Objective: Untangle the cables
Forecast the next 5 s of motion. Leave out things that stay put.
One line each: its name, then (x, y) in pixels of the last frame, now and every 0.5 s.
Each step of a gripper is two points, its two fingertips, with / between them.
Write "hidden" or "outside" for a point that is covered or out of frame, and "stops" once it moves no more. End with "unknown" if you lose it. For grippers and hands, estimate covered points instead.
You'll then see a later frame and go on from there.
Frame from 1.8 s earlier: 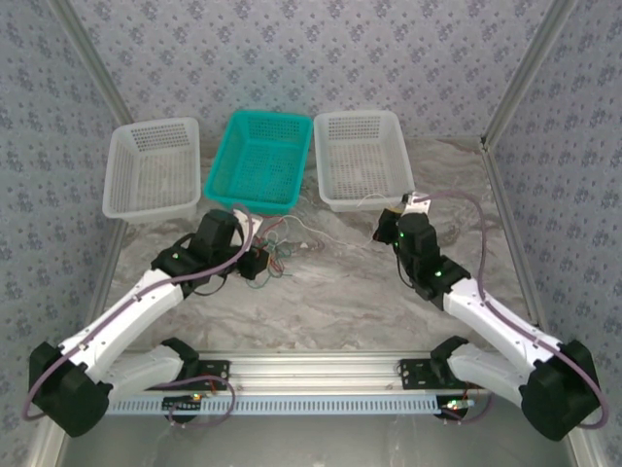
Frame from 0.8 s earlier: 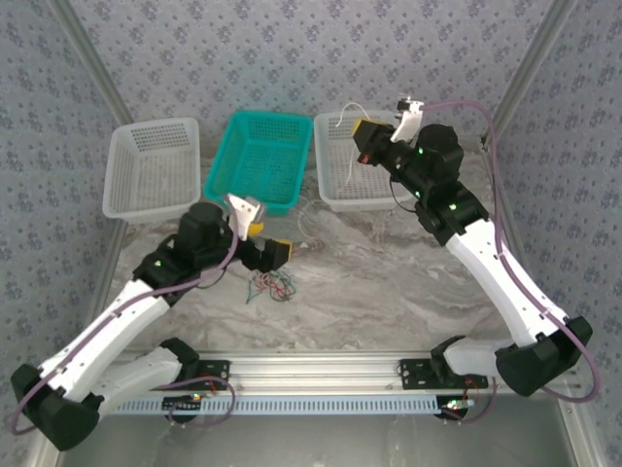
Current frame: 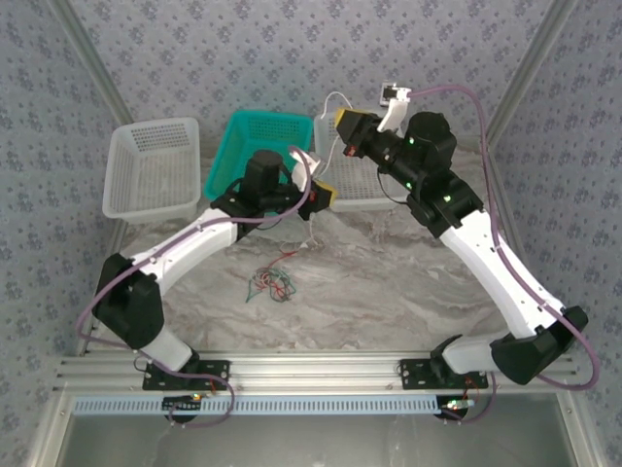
white cable: (324, 161) (243, 109) (172, 136) (156, 170) (159, 182) stops
white cable: (270, 280) (270, 280) (270, 280) (270, 280) (270, 280) (270, 280) (270, 280) (270, 280) (269, 277) (277, 225) (273, 221)
red cable: (273, 274) (273, 274) (273, 274) (273, 274) (273, 274) (273, 274) (273, 274) (273, 274) (275, 272) (288, 223) (283, 219)
red cable: (277, 286) (277, 286) (277, 286) (277, 286) (277, 286) (277, 286) (277, 286) (277, 286) (279, 284) (293, 242) (289, 239)
green cable: (268, 287) (268, 287) (268, 287) (268, 287) (268, 287) (268, 287) (268, 287) (268, 287) (269, 283) (282, 240) (275, 240)
green cable: (279, 281) (279, 281) (279, 281) (279, 281) (279, 281) (279, 281) (279, 281) (279, 281) (279, 279) (291, 235) (287, 231)
robot's left gripper: (334, 193)/(335, 193) (234, 45)/(235, 46) (153, 48)/(154, 48) (130, 111)/(131, 110) (145, 156)/(173, 141) (153, 185)/(180, 173) (205, 171)/(235, 162) (226, 263)/(255, 262) (206, 258)/(241, 253) (234, 247)/(251, 240) (245, 224)/(253, 221)
robot's right gripper: (339, 112)/(340, 112) (357, 144)/(382, 147) (365, 171)/(392, 174) (358, 181)/(383, 183) (361, 184)/(385, 186) (360, 185)/(383, 188) (337, 206)/(361, 205) (283, 275)/(307, 272) (284, 280)/(284, 280) (301, 224)/(302, 224) (294, 229)/(294, 229)

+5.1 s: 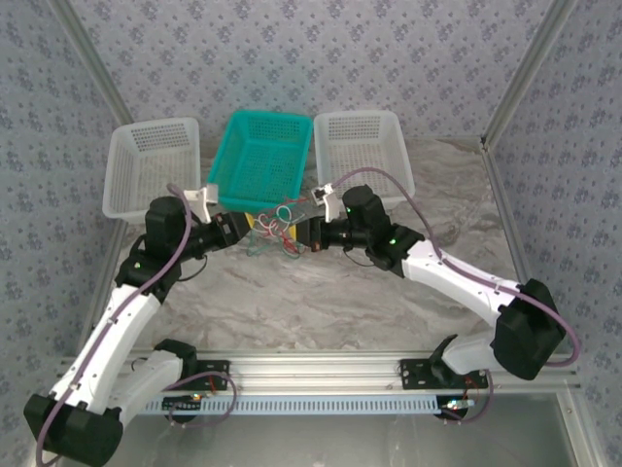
white cable: (272, 223) (268, 224) (268, 223) (273, 224) (285, 230) (287, 231) (306, 227) (300, 217) (303, 212) (254, 204) (205, 195)
red cable: (281, 221) (277, 223) (305, 232) (322, 245) (324, 259) stops
red cable: (287, 240) (283, 242) (321, 253) (343, 264) (340, 272) stops
green cable: (273, 242) (269, 244) (317, 261) (346, 275) (347, 284) stops
green cable: (286, 233) (282, 234) (313, 247) (332, 259) (331, 270) stops
robot's left gripper: (247, 222)/(252, 220) (252, 220)/(253, 220) (236, 212)/(237, 212) (234, 195)/(234, 195) (265, 215)/(265, 215) (269, 217)/(270, 217) (223, 218)/(226, 219) (248, 208)/(262, 217) (293, 212)/(309, 223) (250, 188)/(250, 188) (142, 159)/(143, 159)
robot's right gripper: (292, 231)/(292, 231) (287, 232)/(288, 232) (322, 241)/(323, 241) (349, 269)/(362, 269) (303, 253)/(323, 229) (279, 235)/(285, 225) (310, 208)/(311, 207) (313, 202)/(313, 201) (311, 201)/(311, 200) (300, 212)/(322, 191) (309, 214)/(333, 194)

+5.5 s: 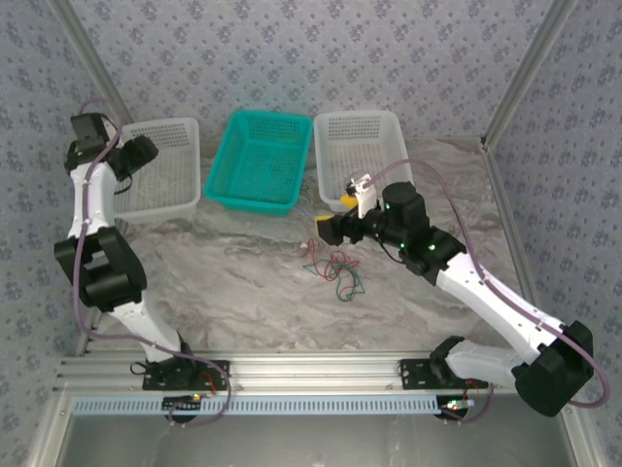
red cable: (326, 260) (326, 260) (326, 260) (327, 249) (317, 236) (310, 232) (305, 226) (301, 238) (297, 251) (294, 255) (292, 254)
red cable: (340, 272) (340, 272) (340, 272) (338, 262) (332, 255) (333, 251) (335, 248) (336, 261) (337, 273) (337, 282) (336, 289)
green cable: (347, 284) (347, 284) (347, 284) (337, 272) (333, 267) (334, 264) (336, 260) (335, 270) (335, 279) (339, 288) (347, 296)
green cable: (331, 270) (331, 270) (331, 270) (334, 250) (325, 237) (321, 234) (320, 236) (320, 251) (320, 266) (319, 273) (317, 276)
robot's left gripper: (132, 165)/(150, 151) (255, 181)/(275, 185) (289, 244)/(307, 251) (285, 240)/(305, 246) (268, 220)/(293, 220) (278, 224)/(285, 219) (270, 214)/(270, 213) (216, 211)/(216, 210) (236, 217)/(237, 217) (259, 230)/(259, 230) (260, 220)/(261, 220)
robot's right gripper: (317, 219)/(341, 201) (347, 237)/(374, 233) (338, 275)/(358, 273) (341, 256)/(342, 255) (335, 244)/(336, 243) (336, 238)/(337, 238) (339, 235)/(340, 234) (369, 229)/(370, 229) (353, 285)/(363, 283) (334, 261)/(349, 247) (303, 280)/(312, 261)

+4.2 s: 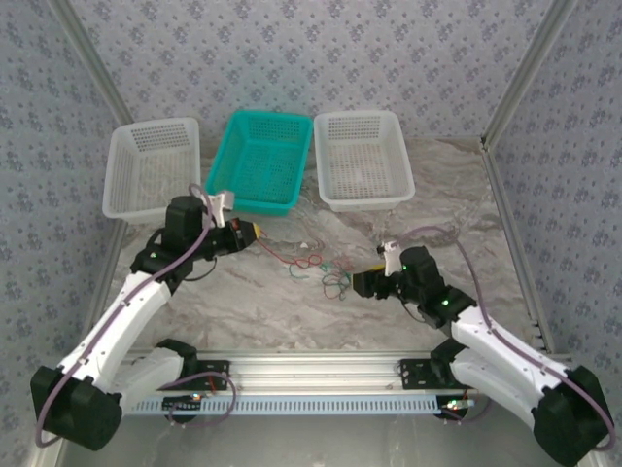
red cable: (295, 256) (293, 255) (291, 254) (268, 216) (258, 200) (256, 200) (253, 199) (238, 188) (200, 144) (228, 156) (256, 168)
red cable: (337, 278) (337, 285) (336, 292) (320, 284) (309, 275) (308, 272) (309, 278) (312, 281) (322, 274) (326, 273) (330, 272)
green cable: (334, 283) (342, 291) (350, 300) (324, 289) (312, 278) (313, 276) (314, 279) (314, 282) (321, 282) (325, 281) (329, 279)
green cable: (320, 271) (318, 274) (317, 277) (317, 259) (307, 252) (300, 251) (306, 252) (319, 252) (335, 248) (338, 248) (340, 247)
robot's left gripper: (257, 230)/(257, 230) (259, 220)/(259, 220) (260, 219)/(261, 219) (219, 180)/(219, 180) (204, 147)/(204, 147) (209, 149)/(210, 149) (201, 151)/(201, 151) (181, 148)/(182, 148) (135, 104)/(136, 104) (204, 104)/(204, 103) (251, 123)/(265, 119)
robot's right gripper: (352, 277)/(368, 272) (316, 275)/(328, 257) (301, 268)/(305, 261) (313, 248)/(315, 245) (326, 255)/(328, 253) (284, 244)/(303, 217) (282, 236)/(286, 232) (300, 241)/(301, 240) (319, 234)/(321, 233) stops

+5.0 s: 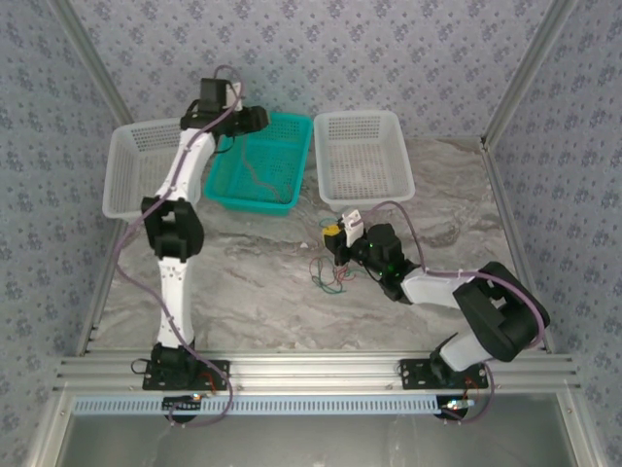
red cable: (330, 272) (330, 272) (329, 272) (330, 270) (332, 266) (335, 262) (336, 263) (337, 263) (337, 262) (325, 257) (312, 251)
green cable: (329, 279) (329, 280) (329, 280) (329, 279) (331, 275) (332, 272) (332, 272) (332, 272) (332, 270) (321, 269) (307, 269)
green cable: (340, 247) (340, 247) (339, 246) (340, 240) (341, 233) (341, 227) (341, 229) (340, 231) (352, 239) (365, 251) (376, 263)
robot's left gripper: (250, 123)/(265, 119) (239, 123)/(270, 120) (246, 140)/(264, 138) (275, 149)/(300, 154) (295, 238)/(314, 247) (291, 255)/(311, 259) (312, 255)/(326, 257) (314, 257)/(322, 260) (316, 258)/(316, 258) (305, 233)/(305, 234) (305, 235)/(306, 235)
robot's right gripper: (323, 232)/(324, 231) (325, 232)/(326, 231) (322, 232)/(323, 231) (323, 227)/(325, 226) (324, 213)/(325, 212) (327, 212)/(328, 211) (326, 215)/(327, 214) (326, 217)/(327, 217) (334, 218)/(335, 217) (367, 252)/(394, 251) (333, 274)/(351, 257)

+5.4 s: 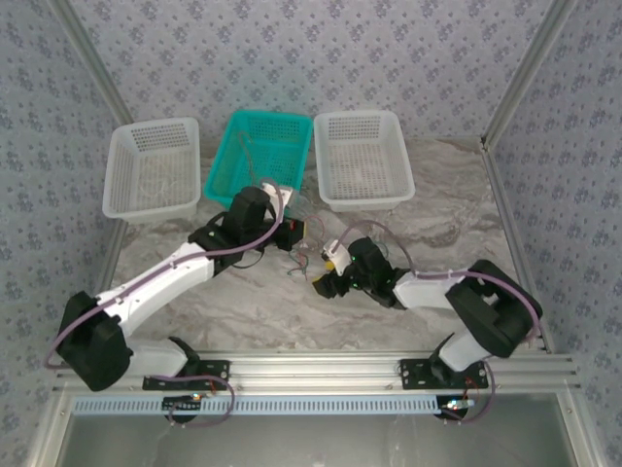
red cable: (307, 243) (299, 237) (293, 230) (296, 229) (277, 221) (259, 217) (242, 213) (204, 210) (160, 208) (217, 155) (240, 131)
green cable: (298, 265) (300, 266) (286, 258) (304, 257) (309, 255) (312, 255) (315, 255) (319, 255) (323, 256) (319, 277) (316, 283)
green cable: (371, 266) (371, 271) (370, 278) stops
robot's left gripper: (304, 227)/(304, 228) (285, 212)/(285, 212) (287, 214)/(287, 214) (295, 217)/(296, 217) (259, 202)/(259, 202) (207, 198)/(208, 198) (188, 182)/(189, 182) (164, 169)/(165, 169) (135, 161)/(136, 161) (193, 123)/(194, 123) (202, 41)/(203, 41)
robot's right gripper: (314, 281)/(326, 267) (324, 266)/(328, 262) (302, 277)/(314, 253) (292, 264)/(296, 253) (297, 262)/(298, 260) (308, 259)/(309, 258) (313, 263)/(314, 260) (317, 264)/(318, 262) (320, 268)/(322, 265) (305, 276)/(318, 255) (307, 263)/(329, 236)

